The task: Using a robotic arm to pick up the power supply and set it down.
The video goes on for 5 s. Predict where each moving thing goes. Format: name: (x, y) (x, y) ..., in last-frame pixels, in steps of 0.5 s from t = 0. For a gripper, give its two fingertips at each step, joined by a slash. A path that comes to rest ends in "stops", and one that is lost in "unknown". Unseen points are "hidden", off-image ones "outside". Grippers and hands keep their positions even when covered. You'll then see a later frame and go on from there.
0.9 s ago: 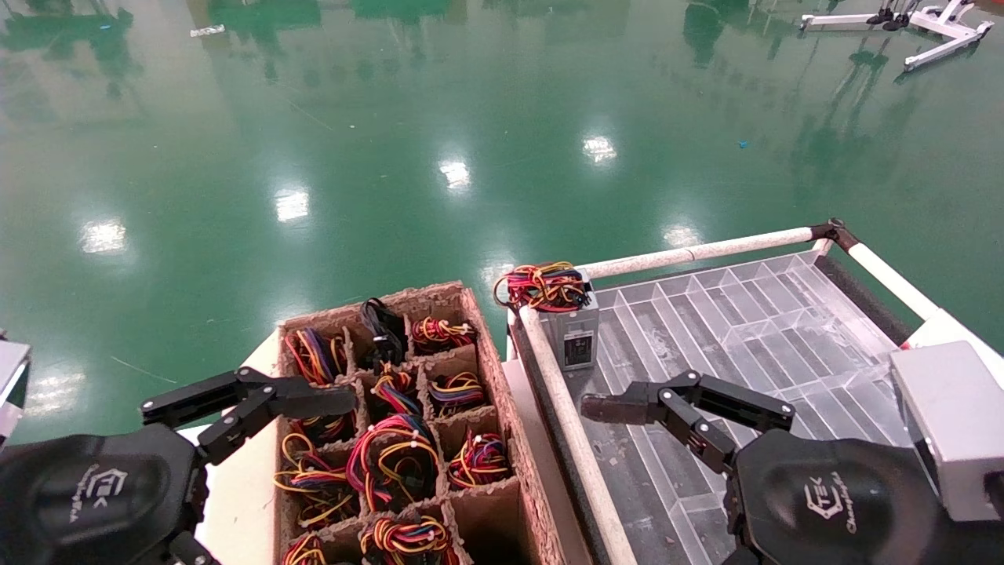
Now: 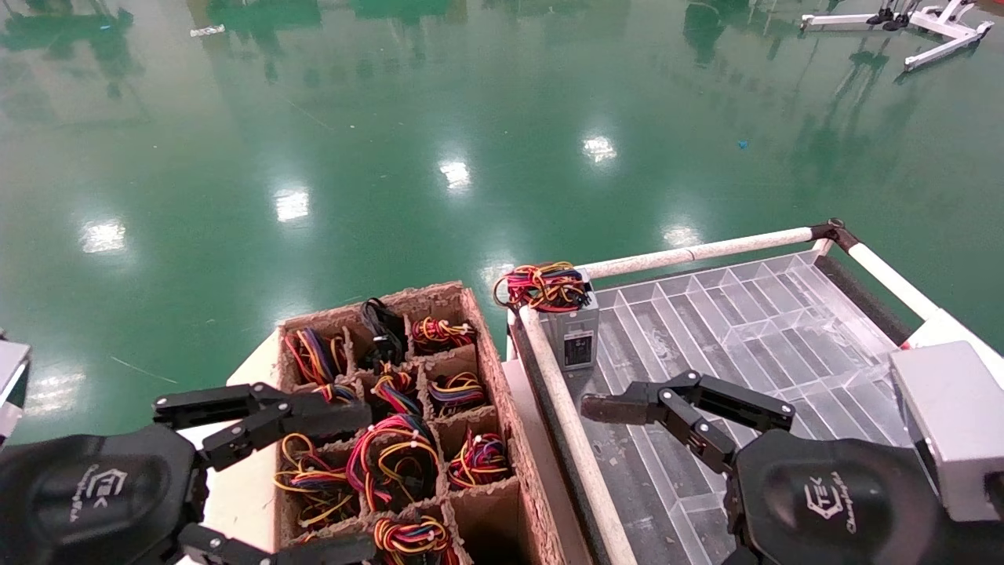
grey power supply with coloured cables: (413, 551) (413, 551) (413, 551) (413, 551) (413, 551) (413, 551) (413, 551) (413, 551) (424, 511) (438, 462) (452, 413)
left gripper: (372, 414)/(376, 546) (381, 445)/(383, 505) (383, 460)/(385, 485) (384, 449)/(389, 498) (375, 416)/(380, 541) (359, 404)/(340, 561) (356, 402)/(333, 563) stops
right gripper: (580, 406)/(587, 563) (580, 406)/(587, 563) (577, 410)/(582, 563) (547, 414)/(522, 556) (479, 438)/(460, 559) (426, 472)/(439, 563) (406, 485)/(424, 563) (403, 504)/(409, 550) (415, 432)/(418, 464) (430, 336)/(434, 362) (445, 240)/(449, 259)

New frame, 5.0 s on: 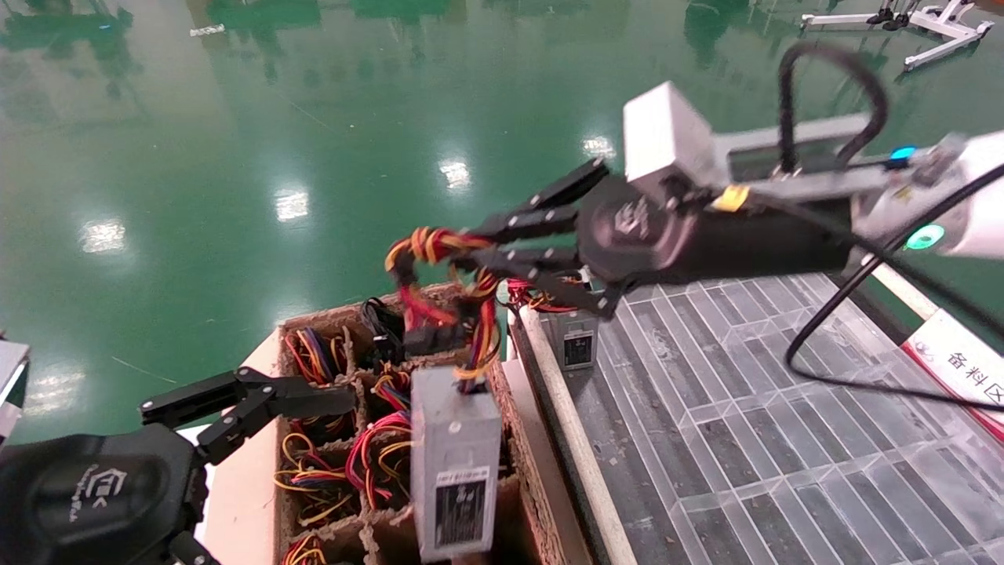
grey power supply with coloured cables: (452, 413) (547, 352) (596, 332) (581, 351) (572, 337) (570, 335) (581, 351) (588, 364) (592, 371) (595, 380) (595, 383)
right gripper: (445, 240)/(449, 259) (538, 228)/(541, 243) (582, 235)/(585, 248) (560, 252)/(563, 266) (549, 244)/(552, 257) (549, 243)/(552, 255) (566, 254)/(568, 266) (581, 259)/(579, 276) (594, 256)/(585, 284) (609, 247)/(585, 289) (610, 233)/(571, 292)

